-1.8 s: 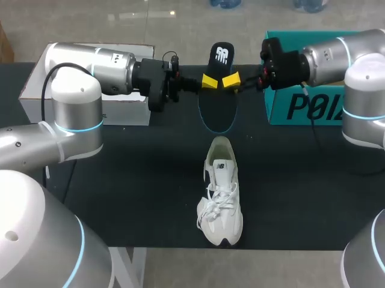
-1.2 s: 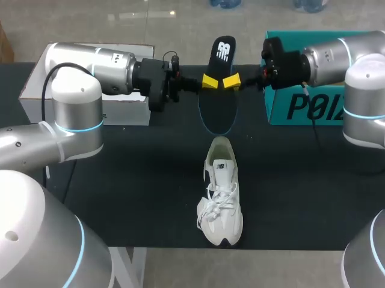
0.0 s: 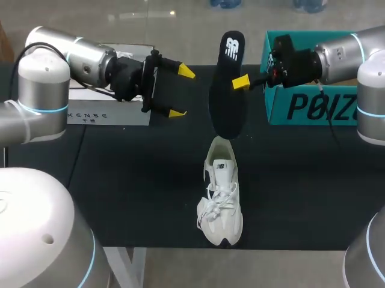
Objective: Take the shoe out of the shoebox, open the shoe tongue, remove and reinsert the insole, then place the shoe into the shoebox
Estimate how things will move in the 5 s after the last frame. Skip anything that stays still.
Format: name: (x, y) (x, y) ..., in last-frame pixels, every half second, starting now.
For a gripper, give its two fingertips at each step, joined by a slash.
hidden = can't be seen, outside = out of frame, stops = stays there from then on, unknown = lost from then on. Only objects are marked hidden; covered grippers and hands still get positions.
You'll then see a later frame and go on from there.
black insole: (229, 86) (229, 86) (229, 86) (229, 86) (229, 86) (229, 86) (229, 86) (231, 85) (232, 89) (228, 98) (223, 107)
left gripper: (196, 77)/(186, 113) (195, 77)/(186, 113) (195, 77)/(185, 113) (189, 85)/(174, 121) (180, 98)/(166, 133) (170, 108)/(157, 140) (159, 115)/(148, 146) (153, 120)/(143, 150) stops
right gripper: (233, 85)/(235, 88) (233, 85)/(235, 88) (233, 85)/(235, 88) (233, 85)/(235, 88) (233, 85)/(235, 88) (233, 85)/(235, 88) (233, 85)/(235, 88) (235, 84)/(236, 87) (236, 88)/(237, 91) (232, 97)/(233, 101) (227, 107)/(228, 110)

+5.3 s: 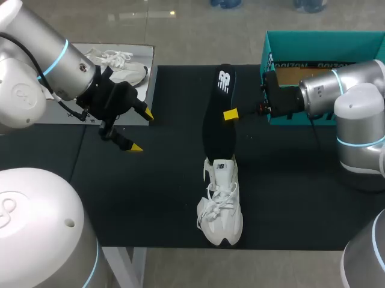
black insole: (220, 116) (221, 129) (220, 140) (220, 148) (220, 155) (220, 157) (220, 155) (220, 155) (220, 156) (218, 159) (216, 167)
right gripper: (224, 116)/(226, 119) (225, 129)/(226, 132) (225, 140)/(226, 143) (224, 146)/(225, 149) (222, 150)/(224, 153) (223, 146)/(225, 152) (227, 140)/(228, 144) (225, 139)/(227, 144) (223, 140)/(225, 144) (220, 145)/(221, 148) (215, 155)/(217, 158)

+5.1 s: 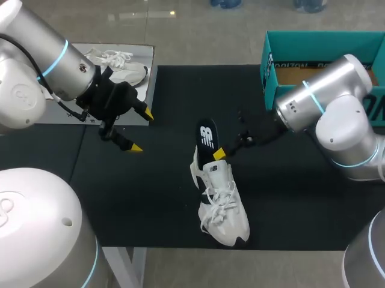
black insole: (215, 169) (215, 171) (217, 170) (216, 171) (215, 171) (214, 182) (215, 183) (215, 183) (215, 184) (216, 190) (217, 191)
right gripper: (214, 157)/(216, 160) (210, 158)/(212, 161) (210, 152)/(216, 162) (212, 149)/(216, 155) (213, 149)/(215, 152) (211, 161)/(213, 163) (212, 161)/(215, 165) (213, 153)/(218, 161) (210, 152)/(216, 161) (211, 159)/(214, 162) (209, 160)/(212, 164)

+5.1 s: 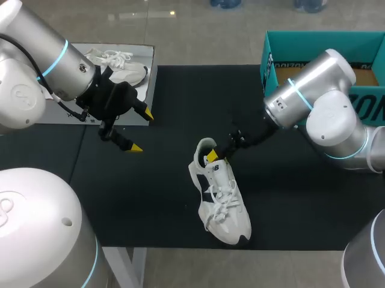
right gripper: (208, 160)/(212, 164) (207, 155)/(219, 159) (207, 149)/(227, 154) (204, 145)/(231, 149) (201, 149)/(221, 150) (205, 159)/(212, 159) (207, 168)/(210, 168) (206, 175)/(209, 175) (207, 172)/(210, 172) (210, 172)/(213, 172) (201, 176)/(221, 176)

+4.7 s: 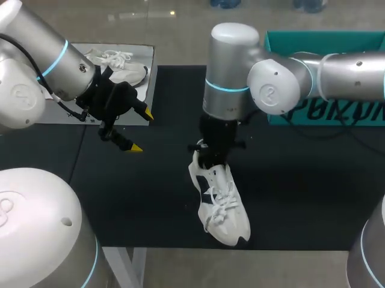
black insole: (217, 191) (219, 191) (218, 192) (218, 192) hidden hidden hidden (208, 192) stops
white sneaker: (219, 194) (221, 193) (220, 193) (220, 193) (219, 192) (213, 192) (209, 192) stops
right gripper: (211, 175)/(214, 175) (195, 177)/(226, 176) (196, 169)/(230, 164) (205, 177)/(227, 174) (215, 180)/(221, 179) (213, 178)/(219, 177) (206, 174)/(223, 170) (203, 171)/(229, 159) (203, 169)/(229, 154) (202, 169)/(226, 151) (204, 169)/(224, 146)

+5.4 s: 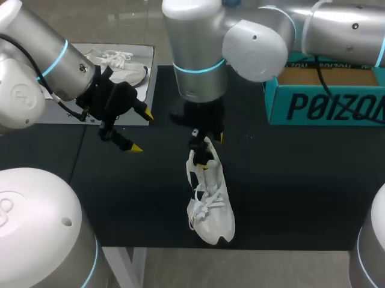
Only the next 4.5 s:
black insole: (208, 192) (208, 192) (208, 192) (208, 192) (208, 192) (208, 192) (211, 191) (216, 192) (220, 179) (238, 161)
white sneaker: (209, 192) (209, 192) (209, 192) (209, 192) (209, 192) (209, 192) (212, 191) (217, 192) (220, 179) (236, 158)
right gripper: (205, 169)/(221, 143) (204, 162)/(215, 140) (203, 156)/(209, 137) (202, 155)/(207, 137) (202, 157)/(206, 139) (203, 156)/(206, 142) (203, 152)/(205, 145) (204, 152)/(205, 148) (216, 135)/(217, 130) (253, 109)/(259, 103)

